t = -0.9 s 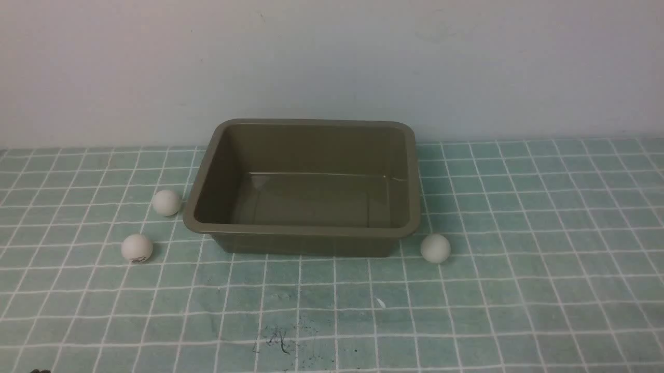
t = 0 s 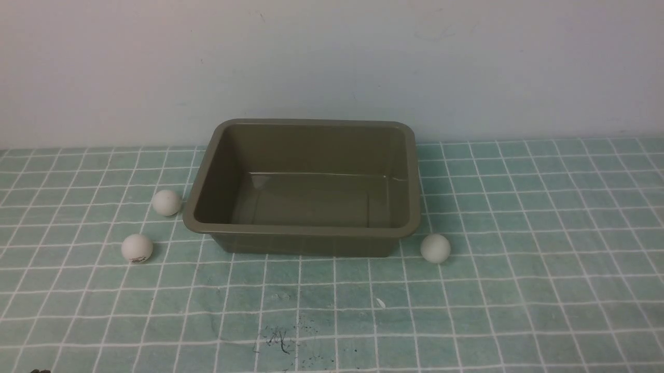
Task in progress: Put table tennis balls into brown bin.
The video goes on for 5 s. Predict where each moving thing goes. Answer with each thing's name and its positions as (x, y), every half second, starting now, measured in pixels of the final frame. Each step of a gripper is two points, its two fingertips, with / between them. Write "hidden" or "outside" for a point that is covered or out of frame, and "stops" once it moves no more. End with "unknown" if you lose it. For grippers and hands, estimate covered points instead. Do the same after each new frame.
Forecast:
white ball with logo: (137, 249) (137, 249) (137, 249) (137, 249) (136, 244) (134, 221) (132, 198) (221, 217) (298, 232) (321, 231) (312, 233)
plain white ball: (166, 202) (166, 202) (166, 202) (166, 202) (166, 202) (166, 202) (166, 202) (166, 202) (166, 202) (165, 202) (185, 178)
plain white ball: (436, 248) (436, 248) (436, 248) (436, 248) (436, 248) (436, 248) (436, 248) hidden hidden hidden (363, 206)
robot's left gripper: outside (21, 346)/(21, 346) outside (127, 224)/(127, 224) (96, 256)/(96, 256) (109, 230)/(141, 234) (120, 225)/(145, 228) (250, 180)/(277, 185) (142, 120)/(147, 120) (138, 175)/(161, 177) (152, 197)/(175, 199)
robot's right gripper: outside outside outside outside outside (640, 305)/(645, 305) (612, 264)/(622, 264) (456, 246)/(487, 236) (432, 261)/(453, 254) (407, 180)/(431, 172) (408, 76)/(433, 67)

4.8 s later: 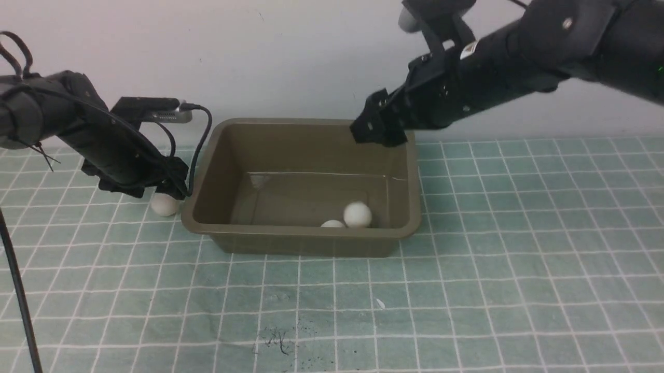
white ball with logo: (333, 233) (280, 232) (249, 229) (237, 224) stops
plain white ball: (164, 202) (217, 141) (277, 156) (336, 209) (365, 209) (377, 202) stops
plain white ball: (357, 216) (372, 191) (379, 181) (379, 181) (379, 181) (379, 181) (379, 177) stops
robot's left gripper: (147, 191)/(182, 194) (162, 104)/(186, 106) (251, 124)/(284, 127) (147, 6)/(147, 6) (9, 163)/(9, 163) outside outside outside stops
robot's right gripper: (358, 130)/(394, 117) (582, 75)/(583, 75) outside outside outside outside outside outside outside outside outside

